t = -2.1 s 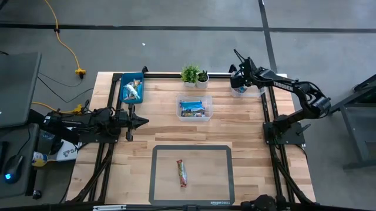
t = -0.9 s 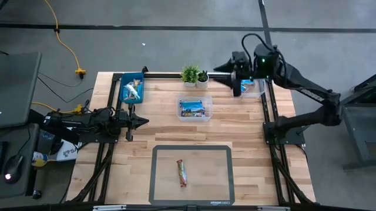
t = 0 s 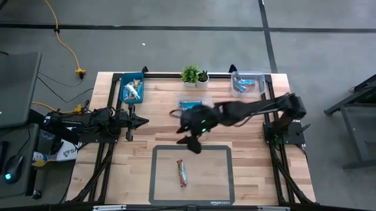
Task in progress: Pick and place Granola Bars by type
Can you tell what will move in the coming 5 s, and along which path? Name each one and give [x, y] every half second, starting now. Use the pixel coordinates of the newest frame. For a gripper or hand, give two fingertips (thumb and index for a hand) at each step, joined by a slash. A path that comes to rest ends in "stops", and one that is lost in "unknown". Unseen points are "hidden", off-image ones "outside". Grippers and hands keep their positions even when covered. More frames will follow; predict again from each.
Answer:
robot's right gripper: [178, 142]/[178, 133] [177, 153]/[182, 146] [180, 154]/[187, 149] [182, 164]/[189, 159] [178, 169]/[186, 162] [175, 167]/[183, 160] [175, 168]/[183, 161] [176, 167]/[182, 162] [177, 167]/[181, 163] [178, 166]/[180, 163] [179, 165]/[179, 164]

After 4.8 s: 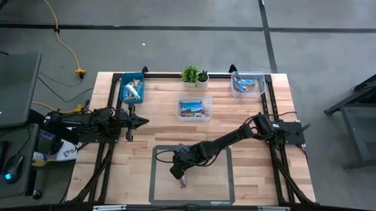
red and green wrapped granola bar: [182, 174] [180, 174] [176, 167] [176, 155] [186, 133] [202, 106] hidden [243, 73] [243, 75] [242, 79] [244, 83]
operator's hand: outside outside outside outside outside outside outside outside [262, 199]/[266, 192] [262, 200]/[265, 194] [265, 205]/[268, 200]
robot's right gripper: [179, 165]/[179, 164] [177, 165]/[177, 165] [172, 157]/[172, 157] [173, 147]/[173, 147] [186, 123]/[186, 123] [201, 95]/[201, 95] [227, 73]/[227, 73] [244, 60]/[244, 60] [243, 65]/[243, 65] [238, 72]/[238, 72] [243, 84]/[243, 84]

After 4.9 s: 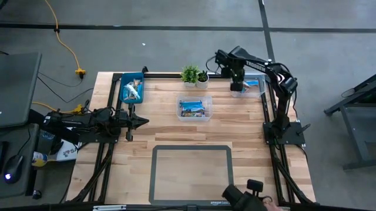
operator's hand: [264, 205]/[267, 199] [268, 209]/[272, 205] [269, 209]/[274, 204] [272, 207]/[280, 202] outside outside outside outside outside outside outside
robot's right gripper: [241, 79]/[241, 79] [248, 89]/[248, 89] [249, 88]/[249, 87] [252, 84]/[253, 78] [238, 87]/[242, 81] [232, 97]/[232, 94] [233, 113]/[233, 113] [234, 114]/[234, 114] [239, 118]/[239, 118] [242, 123]/[242, 123] [242, 125]/[242, 125]

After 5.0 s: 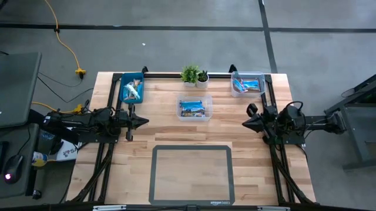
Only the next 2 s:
robot's right gripper: [243, 125]/[243, 125] [239, 126]/[239, 126] [234, 125]/[234, 125] stops

